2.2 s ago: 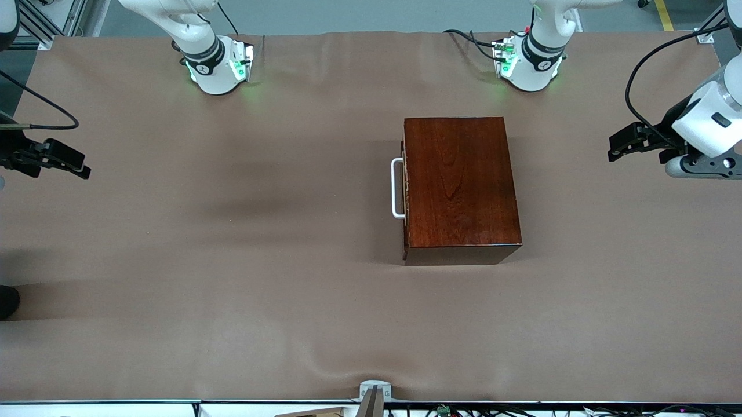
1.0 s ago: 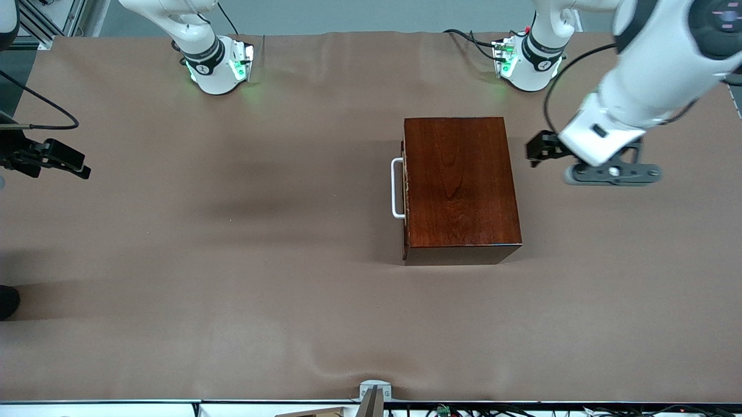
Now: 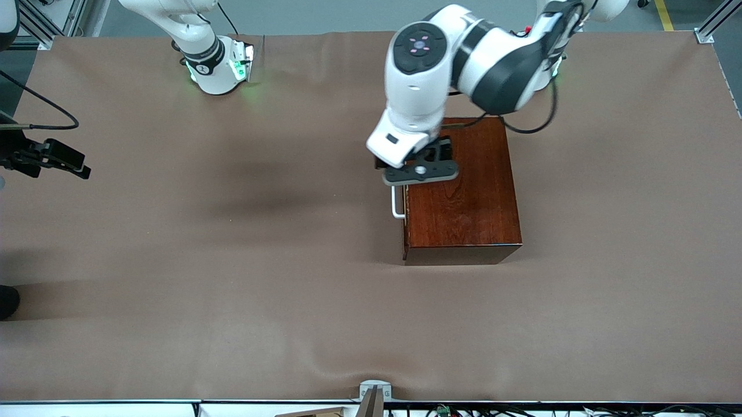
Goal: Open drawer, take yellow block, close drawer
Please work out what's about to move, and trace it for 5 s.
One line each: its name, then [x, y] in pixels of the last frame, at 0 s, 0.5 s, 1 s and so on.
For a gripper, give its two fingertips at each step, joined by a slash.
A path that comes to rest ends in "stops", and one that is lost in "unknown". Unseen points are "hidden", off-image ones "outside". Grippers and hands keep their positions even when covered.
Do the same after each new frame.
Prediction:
wooden drawer with white handle: [452, 191] [452, 191] [452, 191] [452, 191] [452, 191] [452, 191] [452, 191] [449, 191] [444, 191] [439, 191] [429, 191]
robot's left gripper: [390, 172]/[430, 167] [363, 173]/[400, 170] [358, 184]/[392, 180] [359, 187]/[391, 181] [363, 190]/[394, 184] [365, 192]/[396, 185] [365, 193]/[396, 187] [361, 197]/[392, 191] [355, 198]/[387, 192] [349, 199]/[380, 191] [340, 199]/[372, 191]

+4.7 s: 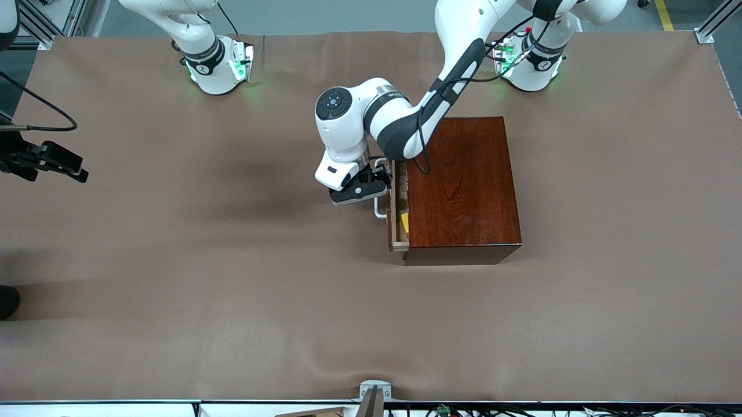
wooden drawer with white handle: [435, 191] [426, 191] [416, 191] [406, 192] [398, 192] stops
yellow block: [412, 221] [402, 221] [392, 222] [383, 223] [374, 224] stops
robot's left gripper: [345, 199]/[377, 191] [338, 199]/[370, 191] [326, 199]/[358, 192] [315, 199]/[347, 195] [305, 198]/[338, 195] [304, 198]/[337, 196] [304, 198]/[337, 195] [300, 193]/[335, 193] [309, 193]/[346, 191] [372, 229]/[410, 220] [450, 247]/[488, 236]
robot's right gripper: [37, 177]/[84, 178] [37, 177]/[84, 178] [37, 177]/[84, 178] [37, 177]/[84, 178] [37, 177]/[84, 178] [37, 177]/[84, 178] [37, 177]/[84, 178] [37, 177]/[84, 178] [37, 177]/[84, 178] [46, 179]/[91, 181] [112, 176]/[150, 190]

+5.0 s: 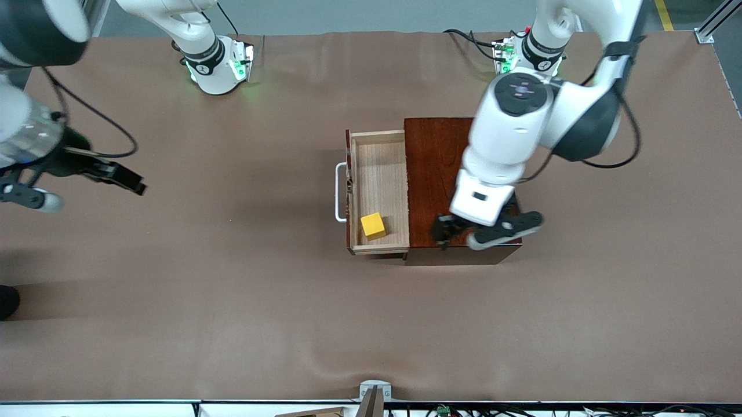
yellow block: [372, 225] [372, 225] [372, 225] [372, 225] [372, 225] [372, 225] [372, 225] [371, 225] [370, 222] [355, 212] [310, 204]
robot's left gripper: [443, 247]/[481, 235] [503, 246]/[542, 236] [545, 232]/[586, 226] [606, 194]/[650, 194] [619, 167]/[667, 168] [624, 156]/[674, 160] [626, 156]/[676, 160] [625, 156]/[676, 160] [624, 156]/[674, 160] [621, 157]/[671, 160] [609, 161]/[657, 160]
robot's right gripper: [104, 178]/[143, 190] [219, 157]/[243, 188] [314, 163]/[328, 198] [357, 174]/[369, 206] [363, 192]/[375, 223] [364, 201]/[375, 231] [365, 206]/[376, 235] [366, 207]/[378, 236] [371, 214]/[378, 230] [369, 204]/[376, 222] [313, 188]/[325, 207]

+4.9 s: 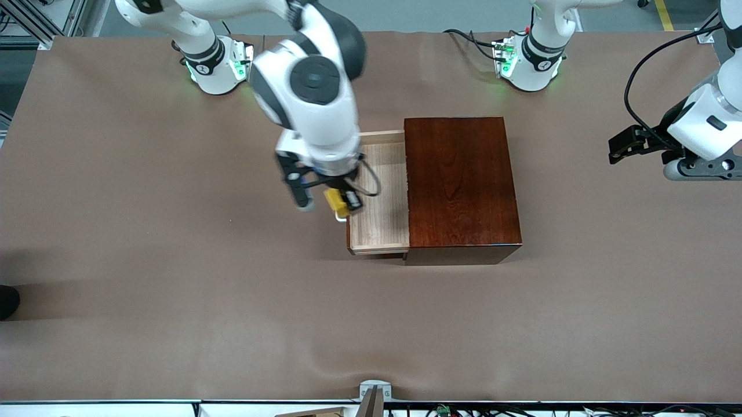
wooden drawer with white handle: [397, 192] [397, 192] [397, 192] [397, 192] [397, 192] [397, 192] [397, 192] [397, 192] [397, 192] [401, 192] [413, 192]
yellow block: [339, 202] [220, 212] [103, 223] [97, 252] [143, 276] [147, 277] stops
robot's left gripper: [612, 160]/[661, 160] [603, 164]/[649, 160] [532, 177]/[573, 164] [451, 190]/[486, 169] [385, 194]/[409, 166] [345, 197]/[354, 164] [327, 200]/[330, 168] [326, 201]/[328, 169] [336, 204]/[337, 173] [342, 201]/[342, 170] [353, 199]/[353, 168]
robot's right gripper: [339, 190]/[349, 209] [218, 200]/[237, 215] [99, 213]/[121, 219] [95, 249]/[116, 253] [136, 269]/[154, 272] [142, 274]/[159, 276] [144, 273]/[161, 275] [125, 278]/[157, 280] [83, 251]/[121, 252] [69, 198]/[113, 199] [39, 168]/[86, 170]

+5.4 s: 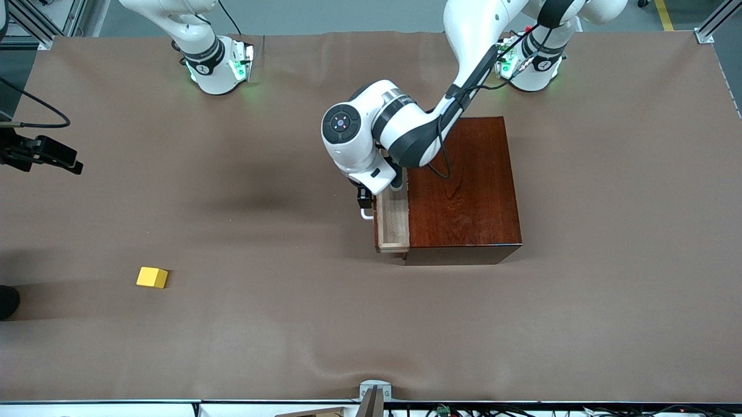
wooden drawer with white handle: [424, 191] [443, 191] [452, 191] stops
robot's left gripper: [369, 200]/[368, 168] [393, 204]/[389, 173] [400, 204]/[396, 172] [400, 202]/[395, 170] [404, 196]/[399, 162] [505, 249]/[494, 210] [594, 283]/[587, 242] [610, 279]/[616, 241] [594, 264]/[614, 233] [597, 233]/[622, 211] [612, 199]/[646, 187]

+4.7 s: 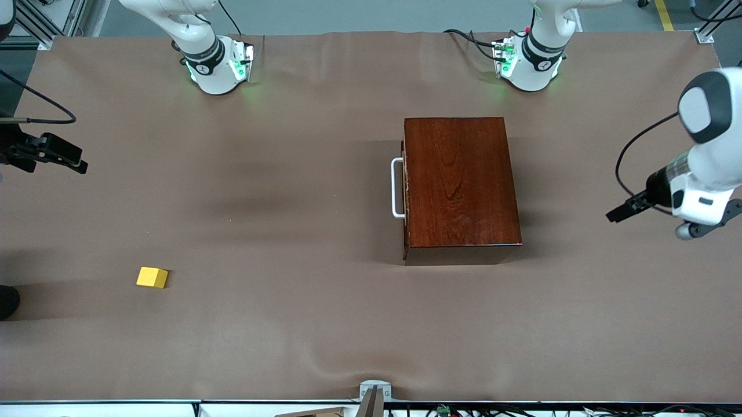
robot's left gripper: [610, 218]/[640, 200] [611, 185]/[650, 178] [612, 161]/[658, 159] [623, 150]/[672, 149] [617, 150]/[666, 153] [615, 151]/[664, 155] [622, 153]/[672, 155] [624, 159]/[673, 161] [630, 164]/[680, 165] stops

